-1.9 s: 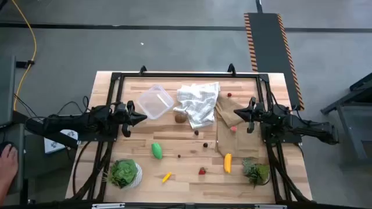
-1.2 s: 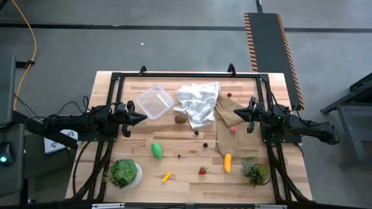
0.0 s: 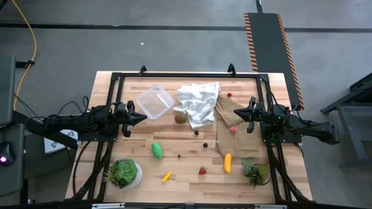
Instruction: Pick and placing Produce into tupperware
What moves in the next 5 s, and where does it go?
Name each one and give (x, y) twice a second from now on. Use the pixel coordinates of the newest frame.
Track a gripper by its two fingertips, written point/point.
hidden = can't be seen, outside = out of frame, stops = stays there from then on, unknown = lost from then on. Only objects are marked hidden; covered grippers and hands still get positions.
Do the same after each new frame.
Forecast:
robot's right gripper: (233, 111)/(233, 111) (233, 111)/(233, 111) (233, 111)/(233, 111) (235, 107)/(235, 107) (239, 97)/(239, 97) (252, 86)/(252, 86) (244, 86)/(244, 86) (233, 85)/(239, 86) (231, 86)/(236, 87) stops

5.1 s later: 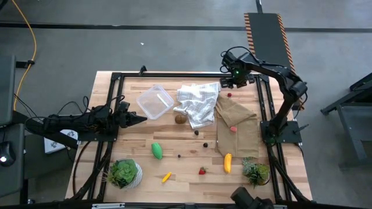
robot's left gripper: (147, 119)/(147, 119) (147, 119)/(147, 119) (147, 119)/(147, 119) (147, 119)/(147, 119) (147, 119)/(147, 119) (147, 119)/(147, 119) (147, 119)/(147, 119) (147, 119)/(147, 119) (147, 119)/(147, 119) (146, 116)/(146, 116) (145, 110)/(145, 110)
robot's right gripper: (231, 89)/(237, 89) (233, 96)/(238, 95) (230, 94)/(235, 95) (227, 95)/(232, 96) (227, 96)/(232, 97) (227, 94)/(232, 95) (226, 96)/(231, 96) (227, 95)/(231, 96) (225, 94)/(228, 95) (215, 80)/(218, 80) (186, 79)/(188, 78)

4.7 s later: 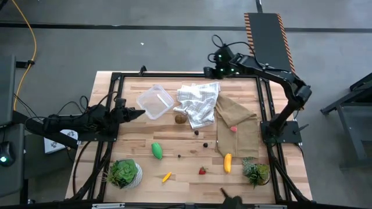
robot's left gripper: (145, 111)/(145, 111) (144, 109)/(144, 109) (146, 107)/(145, 107) (167, 109)/(167, 110) (173, 100)/(172, 100) (173, 99)/(172, 99) (172, 98)/(171, 98) (176, 98)/(175, 98) stops
robot's right gripper: (205, 78)/(208, 78) (176, 82)/(178, 82) (172, 88)/(174, 87) (171, 90)/(172, 89) stops

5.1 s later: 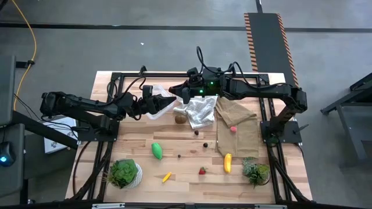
dark red cherry: hidden hidden hidden (171, 86) (161, 82) (148, 80) (148, 83) (154, 88) (157, 95) hidden hidden
robot's left gripper: (177, 98)/(177, 98) (177, 98)/(177, 98) (176, 95)/(176, 95) (177, 96)/(177, 96) (164, 92)/(164, 92) (148, 90)/(148, 90) (144, 90)/(144, 90) (151, 95)/(151, 95) (152, 100)/(152, 100) (155, 105)/(155, 105) (153, 107)/(154, 107)
robot's right gripper: (169, 91)/(170, 89) (169, 90)/(170, 89) (168, 90)/(171, 87) (170, 70)/(172, 68) (186, 65)/(188, 62) (204, 80)/(208, 76) (210, 101)/(215, 98) (211, 110)/(216, 107) stops

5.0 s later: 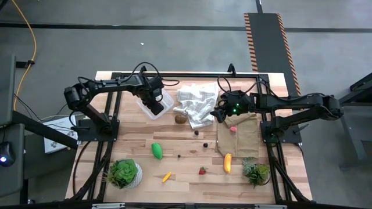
robot's left gripper: (153, 107)/(154, 107) (155, 107)/(157, 109) (154, 109)/(154, 109) (151, 112)/(152, 112) (154, 119)/(154, 119) (153, 123)/(153, 123) stops
robot's right gripper: (210, 113)/(215, 109) (210, 114)/(214, 110) (219, 106)/(222, 102) (237, 120)/(241, 117) (236, 130)/(242, 126) (231, 131)/(237, 126) (232, 133)/(240, 127) (231, 132)/(238, 126) (228, 133)/(235, 127) (230, 132)/(234, 129) (232, 132)/(234, 130)

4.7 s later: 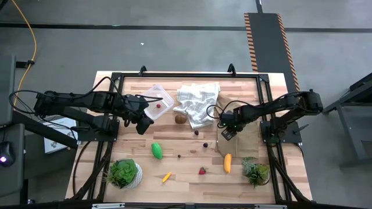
pink berry: hidden hidden hidden hidden (189, 111) (185, 106) (182, 102) stops
robot's left gripper: (154, 122)/(154, 122) (154, 122)/(154, 122) (154, 122)/(154, 122) (163, 113)/(163, 113) (168, 107)/(168, 107) (169, 98)/(169, 107) (175, 93)/(176, 104) (176, 94)/(177, 105) (180, 94)/(182, 105) (181, 96)/(182, 106) (182, 96)/(183, 107)
robot's right gripper: (232, 132)/(235, 129) (231, 132)/(234, 130) (216, 127)/(218, 125) (196, 116)/(197, 113) (188, 116)/(188, 113) (182, 110)/(182, 107) (182, 106)/(182, 105) stops

